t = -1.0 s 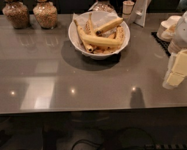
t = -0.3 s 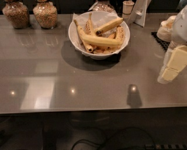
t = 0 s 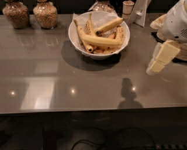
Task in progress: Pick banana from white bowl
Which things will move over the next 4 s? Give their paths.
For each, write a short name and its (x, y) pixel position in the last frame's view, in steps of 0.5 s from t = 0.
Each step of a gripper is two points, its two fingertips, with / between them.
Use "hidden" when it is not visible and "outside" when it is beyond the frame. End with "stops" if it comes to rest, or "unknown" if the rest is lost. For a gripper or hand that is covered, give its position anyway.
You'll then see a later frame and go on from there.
robot gripper: (150, 73)/(151, 26) (136, 62)/(141, 18) (123, 55)/(129, 13) (112, 46)/(115, 21) (104, 43)/(106, 28) (101, 46)/(103, 31) (99, 48)/(101, 33) (100, 48)/(102, 34) (100, 45)/(102, 35)

